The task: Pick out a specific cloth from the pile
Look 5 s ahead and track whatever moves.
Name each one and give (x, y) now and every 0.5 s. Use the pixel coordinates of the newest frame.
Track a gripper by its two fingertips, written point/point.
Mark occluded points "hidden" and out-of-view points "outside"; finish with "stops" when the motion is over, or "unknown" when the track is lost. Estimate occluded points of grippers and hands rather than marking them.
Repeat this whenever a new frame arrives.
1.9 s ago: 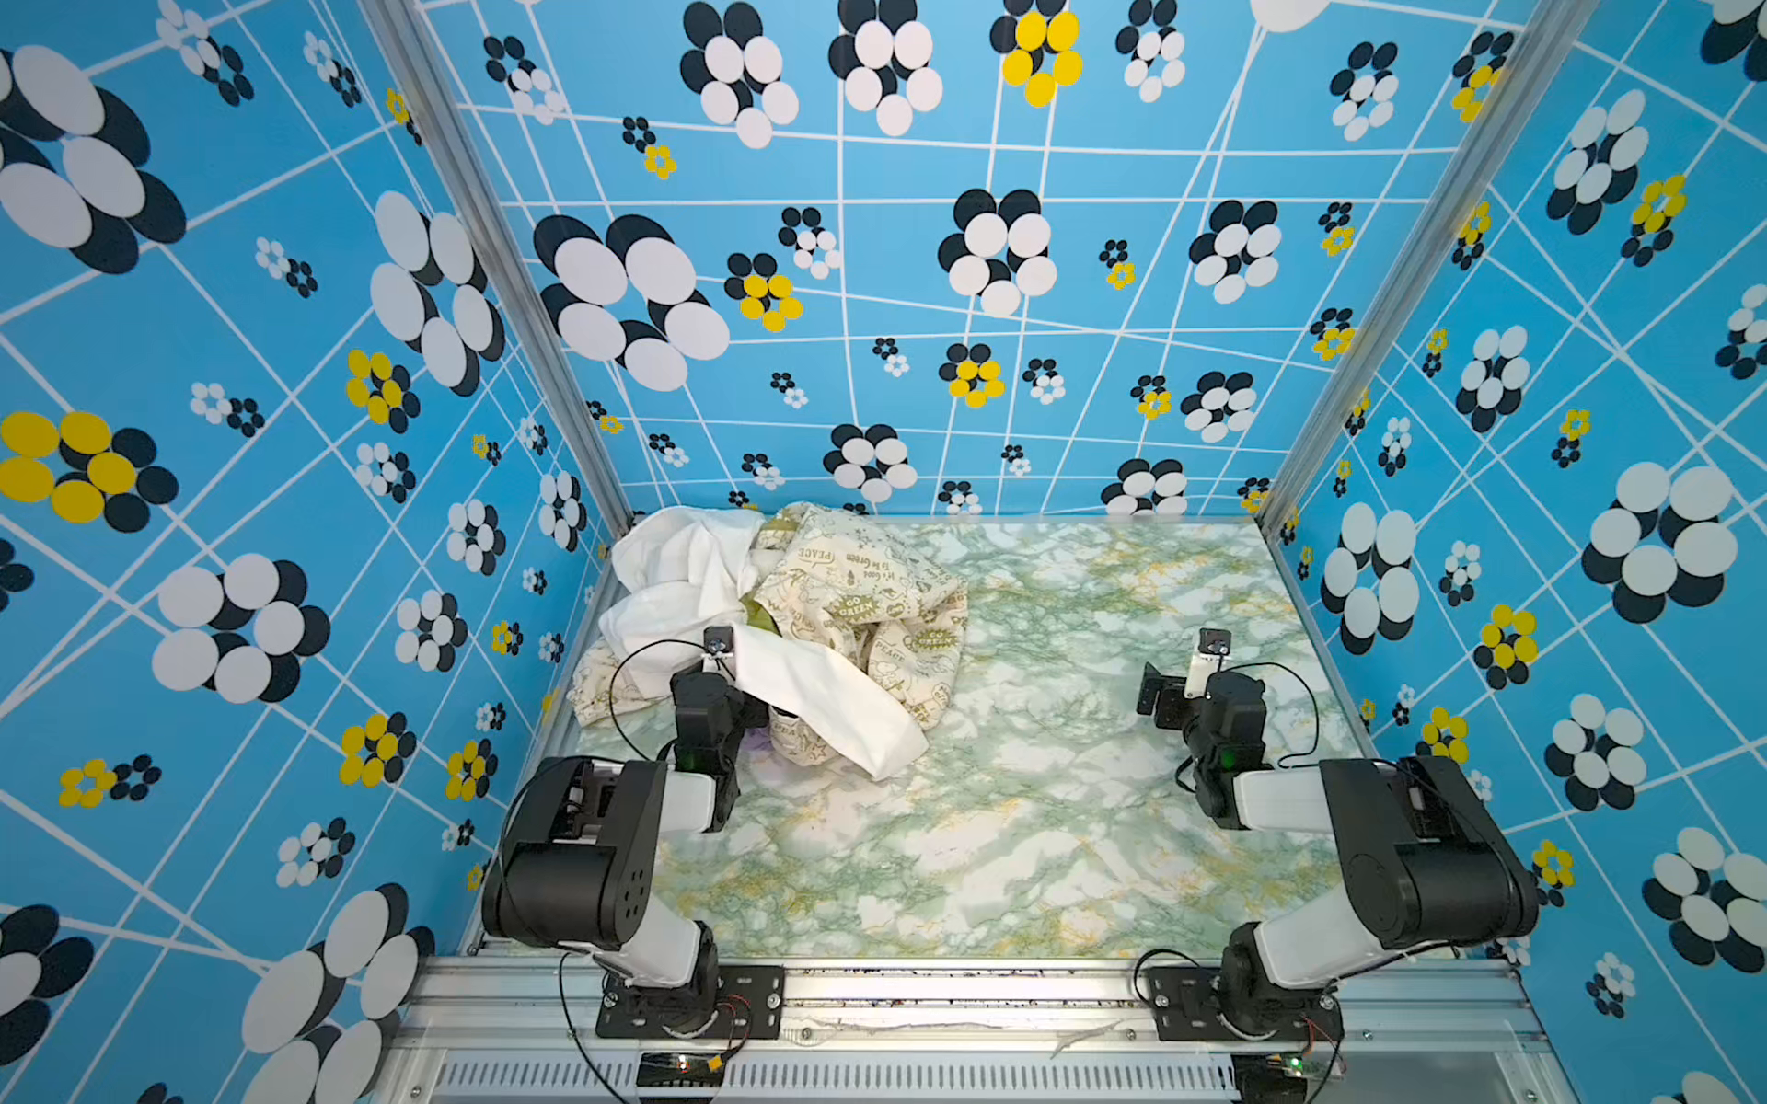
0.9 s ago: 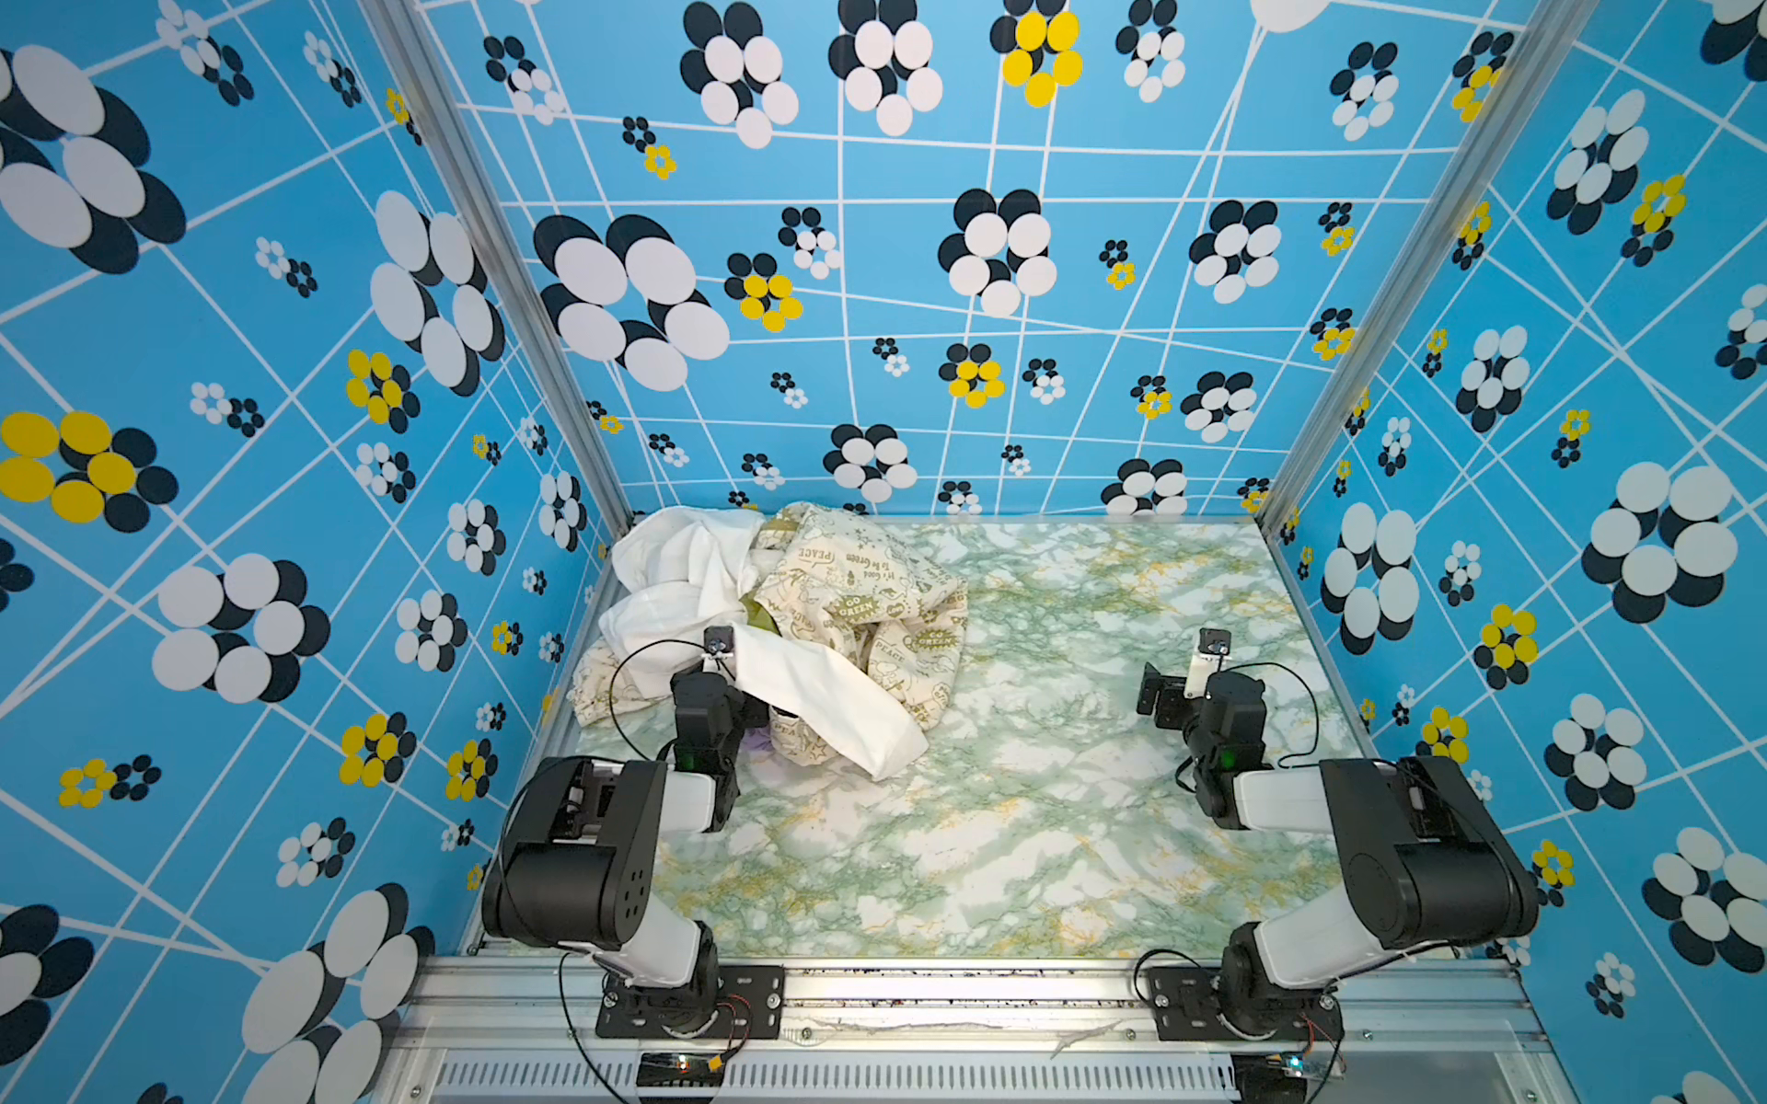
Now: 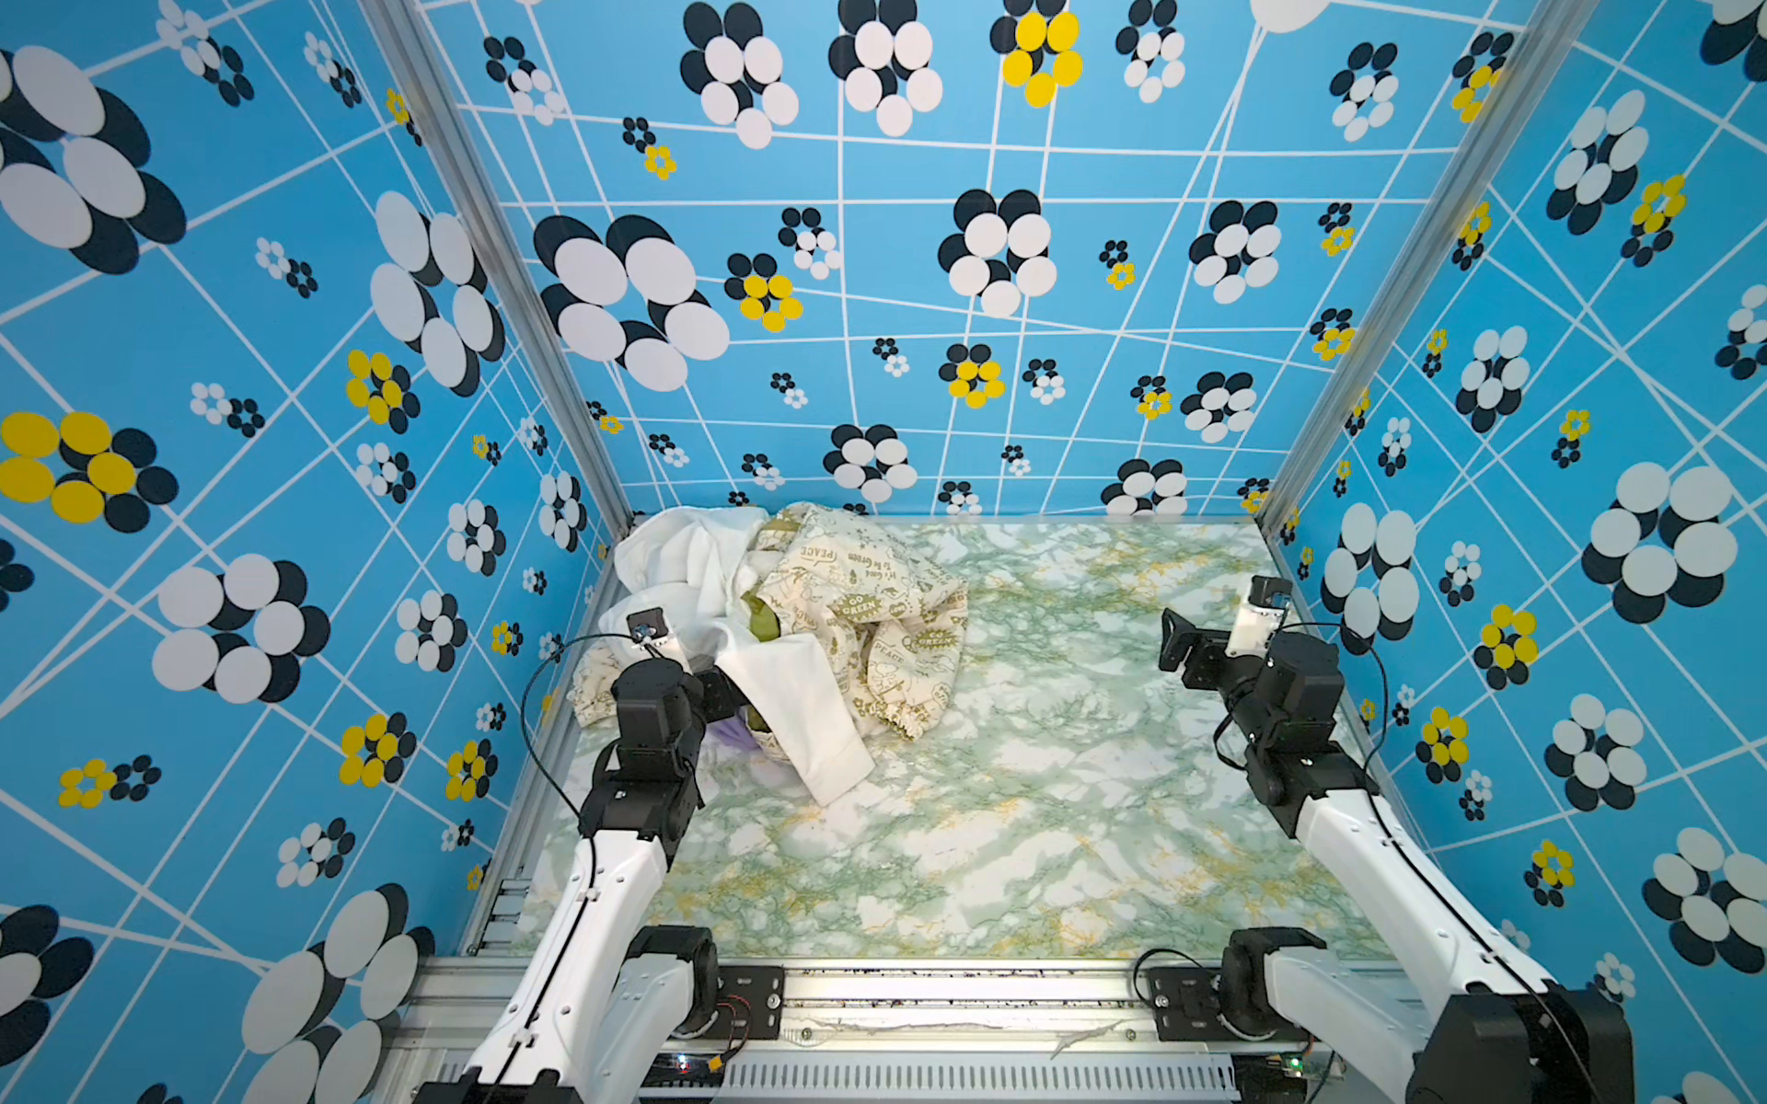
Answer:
robot's left gripper: (658, 663)/(730, 645) (733, 599)/(787, 590) (774, 629)/(823, 649) (743, 635)/(811, 653) (687, 671)/(747, 644) (690, 714)/(732, 668) (704, 731)/(734, 684) (717, 728)/(738, 686) (731, 726)/(747, 692) (743, 709)/(743, 708) (731, 661)/(731, 661)
robot's right gripper: (1164, 614)/(1235, 619) (1158, 615)/(1228, 620) (1156, 609)/(1225, 612) (1145, 613)/(1212, 614) (1109, 620)/(1172, 612) (1073, 633)/(1131, 614) (1040, 658)/(1094, 628) (1024, 662)/(1076, 627) stops

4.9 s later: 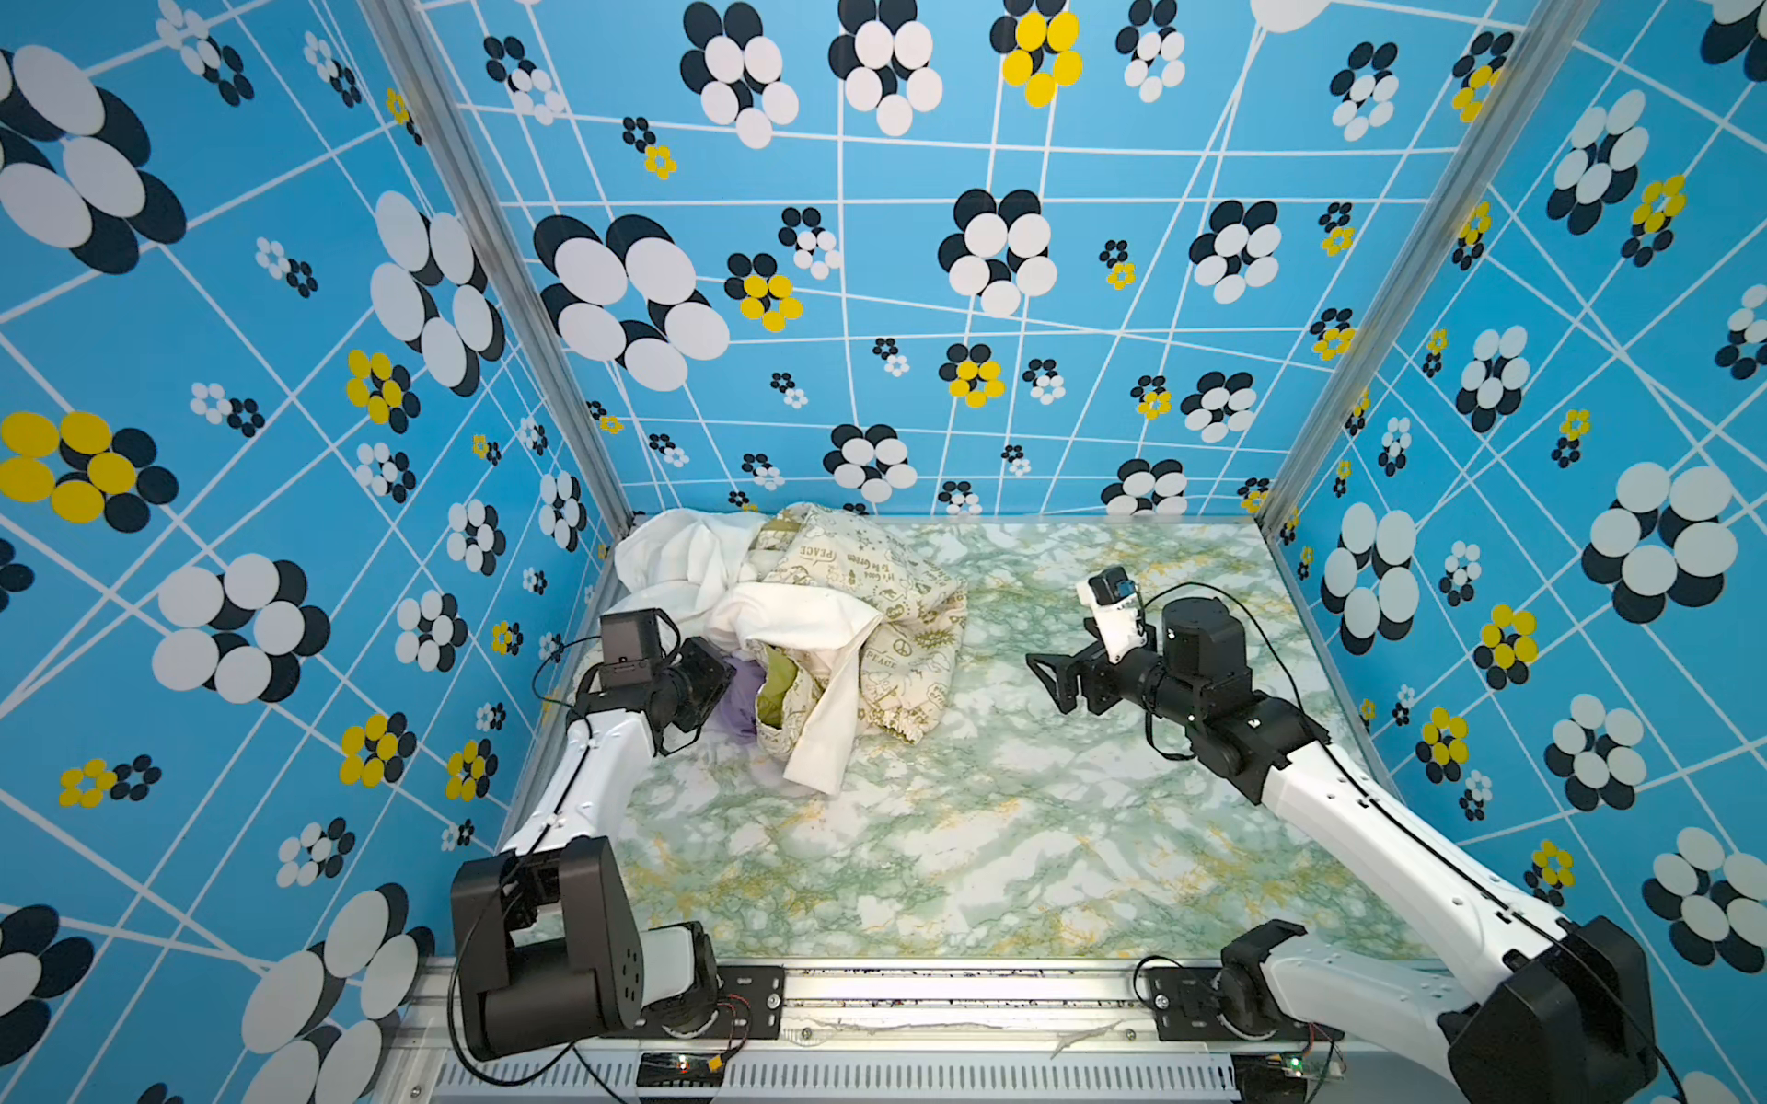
purple cloth: (723, 698) (712, 688) (696, 670) (686, 639) (713, 599) (769, 640) (825, 682) (870, 715) stops
white cloth: (737, 610) (745, 610) (756, 612) (768, 608) (765, 579) (750, 576) (735, 574) stops
cream patterned cloth: (842, 627) (838, 634) (825, 647) (811, 650) (822, 614) (829, 620) (836, 627) stops
olive green cloth: (773, 682) (761, 676) (743, 643) (726, 602) hidden hidden hidden hidden hidden hidden hidden
robot's left gripper: (732, 669)/(733, 668) (724, 641)/(724, 641) (708, 602)/(708, 602) (694, 535)/(695, 534) (744, 447)/(745, 446) (907, 578)/(908, 578) (915, 619)/(953, 624) (840, 589)/(909, 597) (773, 635)/(842, 633) (755, 640)/(823, 632) (751, 649)/(818, 639)
robot's right gripper: (1025, 660)/(1079, 625) (1029, 656)/(1084, 622) (1031, 655)/(1086, 621) (1031, 655)/(1086, 621) (1031, 646)/(1088, 611) (1038, 644)/(1096, 612) (1044, 646)/(1104, 615) (1014, 647)/(1069, 612) (932, 679)/(979, 636) (916, 723)/(942, 693) (928, 704)/(928, 704)

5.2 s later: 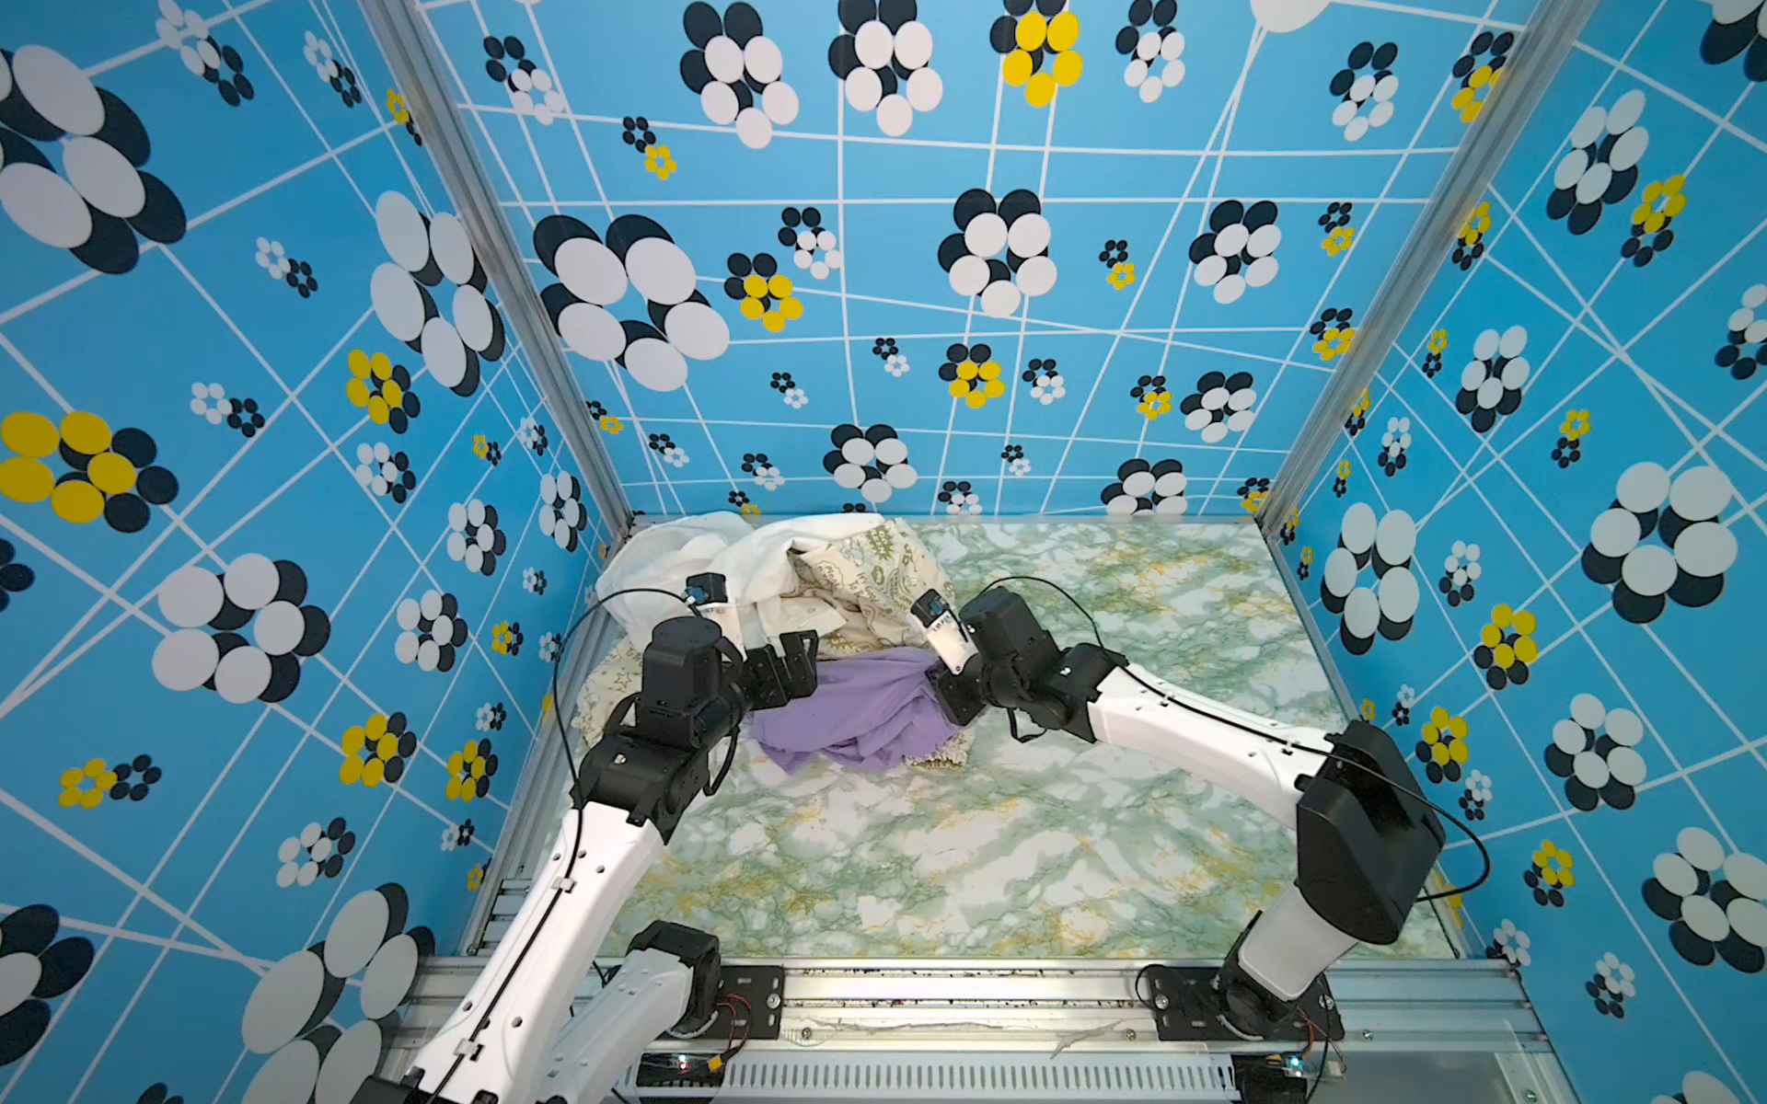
purple cloth: (859, 709) (900, 682) (972, 607) (1072, 568) (1129, 549) (1155, 528) (1176, 577) (1188, 643) (1190, 643) (1188, 637) (1185, 620)
robot's right gripper: (925, 674)/(925, 674) (944, 605)/(945, 605) (1036, 517)/(1037, 516) (1140, 475)/(1141, 475) (1187, 466)/(1188, 466) (1203, 418)/(1204, 418) (1218, 546)/(1223, 546) (1215, 590)/(1289, 605) (1155, 630)/(1221, 632) (1153, 670)/(1195, 671) (1163, 646)/(1190, 647)

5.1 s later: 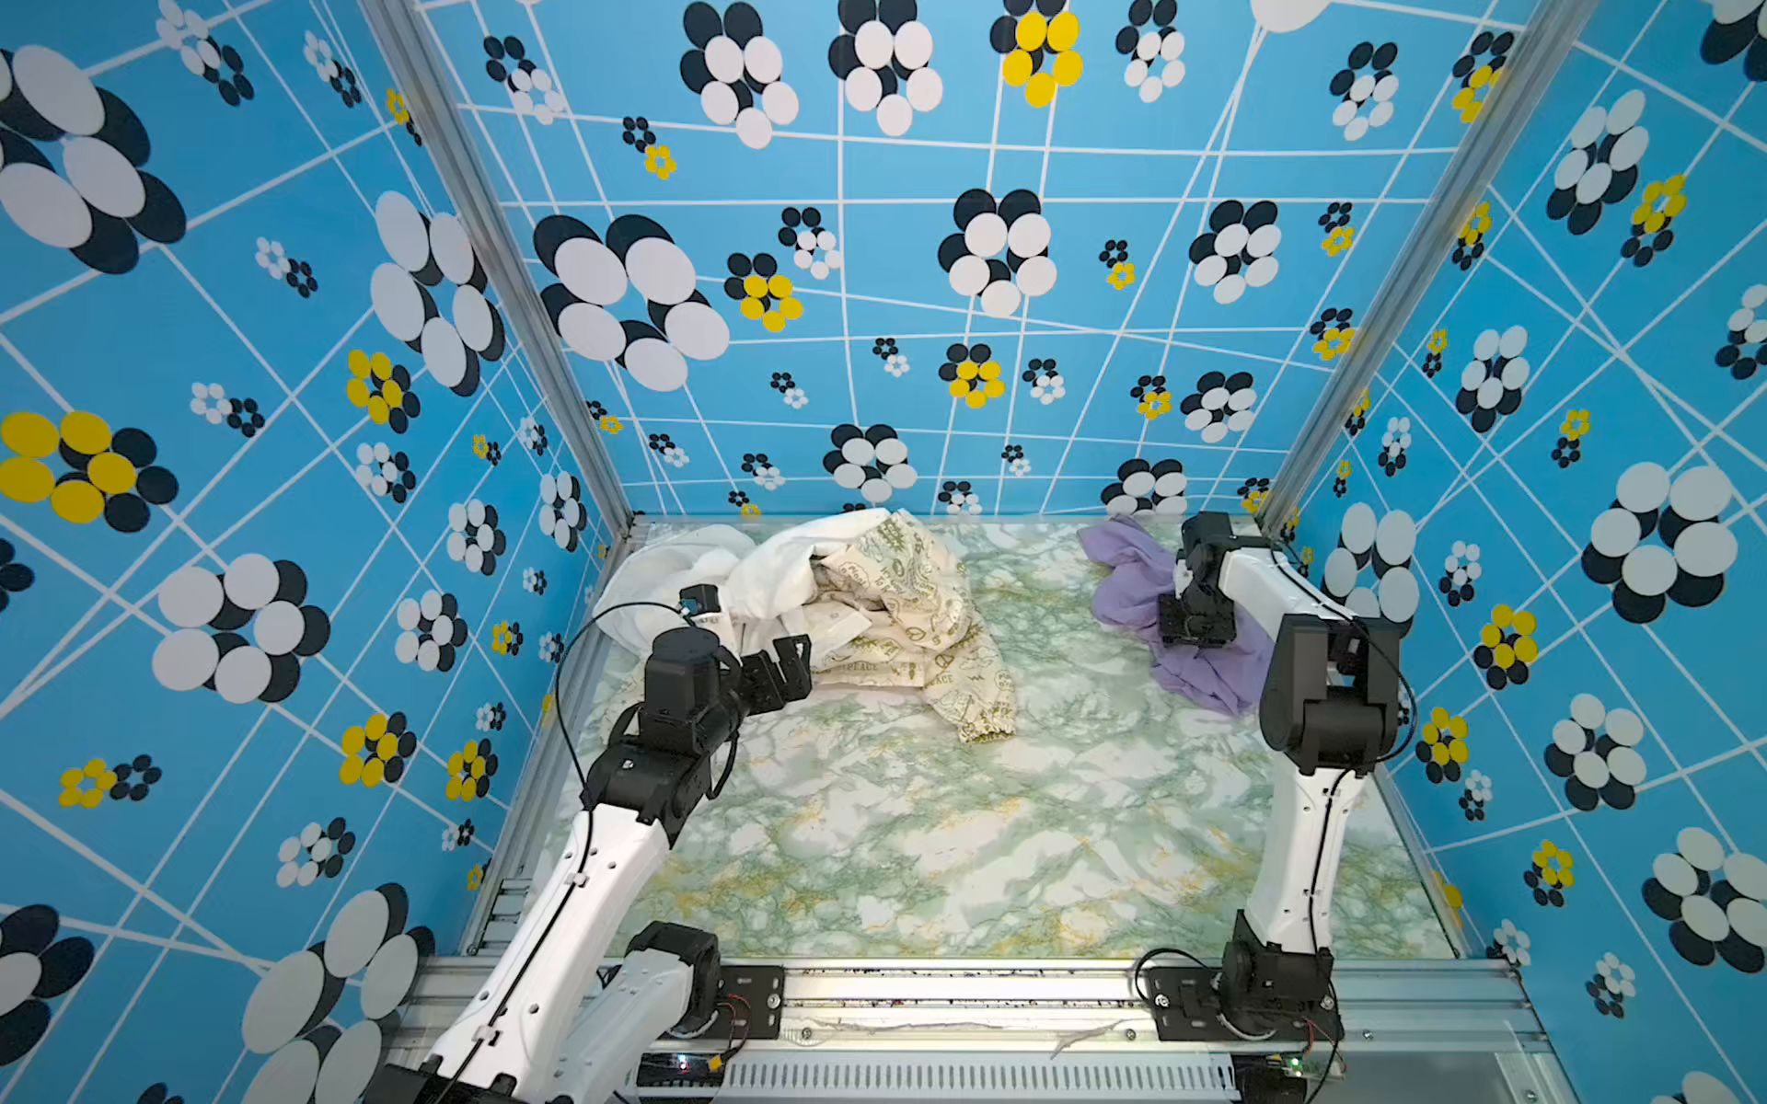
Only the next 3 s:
robot's left gripper: (743, 655)/(807, 640) (742, 654)/(807, 640) (734, 657)/(800, 645) (697, 648)/(767, 641) (691, 655)/(758, 650) (705, 671)/(770, 670) (705, 664)/(770, 662)
robot's right gripper: (1164, 644)/(1187, 645) (1167, 627)/(1182, 628) (1164, 597)/(1218, 603) (1178, 606)/(1248, 616) (1161, 667)/(1226, 678) (1149, 670)/(1211, 675) (1144, 666)/(1208, 669)

